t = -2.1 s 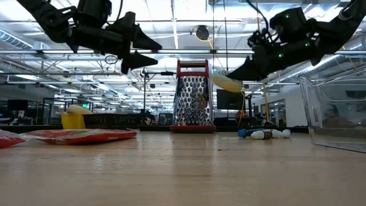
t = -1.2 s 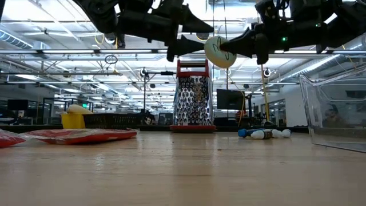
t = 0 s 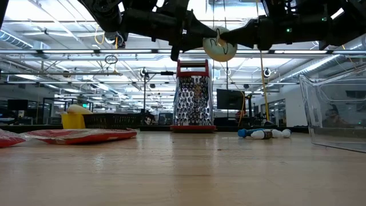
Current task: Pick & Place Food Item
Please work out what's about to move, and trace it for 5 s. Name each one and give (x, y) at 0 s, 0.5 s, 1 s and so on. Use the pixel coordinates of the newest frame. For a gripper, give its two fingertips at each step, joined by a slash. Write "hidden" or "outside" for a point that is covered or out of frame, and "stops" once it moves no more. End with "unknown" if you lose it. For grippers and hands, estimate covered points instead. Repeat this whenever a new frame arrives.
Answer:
cream toy donut with drizzle: (220, 44) (193, 49) (137, 49) (97, 73) (77, 95) (78, 105) (84, 107) (87, 94) (100, 97) (100, 101) (98, 103)
beige toy pastry: (79, 112) (79, 112) (79, 112) (79, 112) (79, 112) (79, 112) (84, 112) (88, 113) stops
robot's left gripper: (213, 41)/(215, 36) (188, 41)/(189, 40) (135, 43)/(136, 43) (98, 68)/(99, 68) (82, 90)/(82, 90) (82, 104)/(83, 104) (91, 104)/(91, 105) (91, 85)/(92, 85) (107, 88)/(107, 88) (90, 101)/(92, 100) (88, 101)/(93, 100)
robot's right gripper: (224, 35)/(224, 35) (224, 43)/(226, 41) (226, 46)/(228, 45) (232, 42)/(234, 42) stops

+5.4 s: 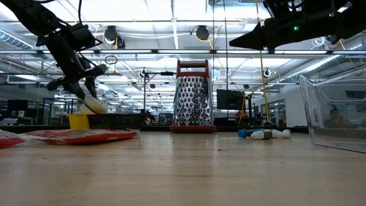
robot's left gripper: (89, 100)/(96, 98) (88, 97)/(95, 94) (88, 97)/(95, 95) (88, 97)/(95, 95) (85, 98)/(96, 95) (84, 90)/(102, 86) (110, 43)/(119, 29) (127, 18)/outside (148, 28)/(151, 14) (152, 45)/(158, 36) (151, 46)/(157, 38)
robot's right gripper: (233, 43)/(234, 42) (233, 43)/(234, 42) (233, 43)/(234, 42) (233, 43)/(234, 42) (233, 43)/(234, 43) (233, 43)/(234, 43) (233, 43)/(234, 43) (236, 59)/(237, 59) (275, 99)/(277, 99) (285, 116)/(293, 116) (281, 121)/(289, 122)

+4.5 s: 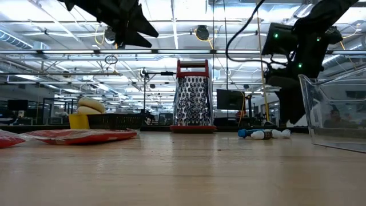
small white bottle: (281, 134) (279, 133) (278, 133) (278, 133) (290, 134) (293, 134) (293, 134) (296, 133) (248, 87) (233, 71) (223, 57)
robot's left gripper: (152, 45)/(158, 36) (151, 46)/(157, 38) (151, 47)/(157, 38) (150, 48)/(156, 39) (150, 48)/(156, 39) (150, 48)/(156, 39) (150, 48)/(156, 40) (154, 50)/(161, 38) (175, 51)/(185, 38) (201, 65)/(210, 44) (214, 64)/(227, 48)
robot's right gripper: (285, 116)/(293, 116) (281, 121)/(289, 122) (280, 121)/(278, 119) (284, 122)/(276, 119) (292, 129)/(283, 126) (304, 131)/(297, 128) (308, 132)/(302, 130) (300, 126)/(296, 125) (248, 83)/(247, 82) (230, 66)/(229, 63) (224, 54)/(224, 50)

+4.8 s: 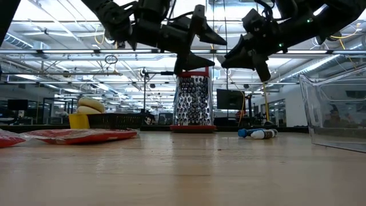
small white bottle: (224, 62) (221, 50) (221, 51) (220, 51) (204, 53) (155, 66) (123, 89) (116, 111) (116, 121) (116, 122) (116, 124)
robot's left gripper: (215, 62)/(226, 43) (214, 59)/(227, 42) (214, 59)/(226, 44) (220, 52)/(222, 48) (208, 53)/(210, 50) (155, 58)/(157, 57) (119, 91)/(121, 91) (117, 113)/(120, 113) (117, 120)/(120, 121) (117, 120)/(120, 121) (116, 123)/(119, 124)
robot's right gripper: (226, 63)/(225, 60) (223, 52)/(223, 49) (223, 52)/(223, 49) (223, 53)/(224, 49) (234, 56)/(238, 52) (239, 59)/(243, 56) (236, 62)/(239, 60) stops

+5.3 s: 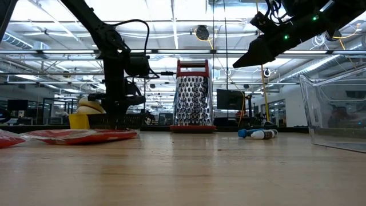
gray bottle with white cap: (268, 133) (268, 133) (268, 133) (268, 133) (268, 133) (268, 133) (268, 133) (282, 133) (295, 134) (291, 135) (287, 135)
robot's left gripper: (115, 126)/(119, 126) (115, 124)/(119, 125) (116, 125)/(121, 125) (114, 123)/(124, 124) (131, 90)/(140, 87) (178, 39)/(182, 31) (178, 38)/(182, 30) (177, 39)/(181, 32) (176, 40)/(181, 33) (175, 41)/(180, 34) (176, 50)/(181, 44)
robot's right gripper: (236, 63)/(239, 61) (236, 63)/(239, 61) (236, 63)/(239, 61) (236, 63)/(239, 62) (239, 69)/(241, 67) (257, 100)/(257, 100) (271, 111)/(273, 111) (269, 118)/(271, 121) (289, 118)/(291, 120) (295, 111)/(290, 113) (298, 124)/(286, 123)

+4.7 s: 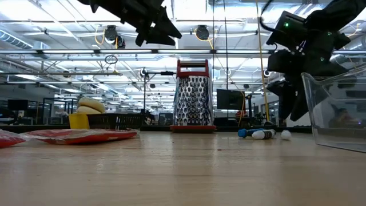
gray bottle with white cap: (286, 135) (288, 135) (280, 127) (271, 120) (241, 76) (227, 62) (219, 60) (216, 60) (215, 58) (215, 58) (213, 61)
robot's left gripper: (175, 43)/(181, 37) (177, 49)/(182, 43) (178, 46)/(183, 40) (178, 46)/(184, 39) (195, 48)/(199, 43) (209, 53)/(213, 49) (209, 54)/(213, 49) (212, 50)/(216, 46) (212, 58)/(216, 55) (212, 58)/(213, 57) (211, 56)/(211, 56)
robot's right gripper: (292, 112)/(282, 113) (300, 128)/(287, 127) (289, 128)/(283, 127) (276, 113)/(273, 112) (243, 71)/(242, 71) (233, 67)/(232, 66) (222, 60)/(221, 60) (221, 61)/(220, 61) (220, 59)/(219, 58) (220, 59)/(219, 59) (220, 62)/(219, 62)

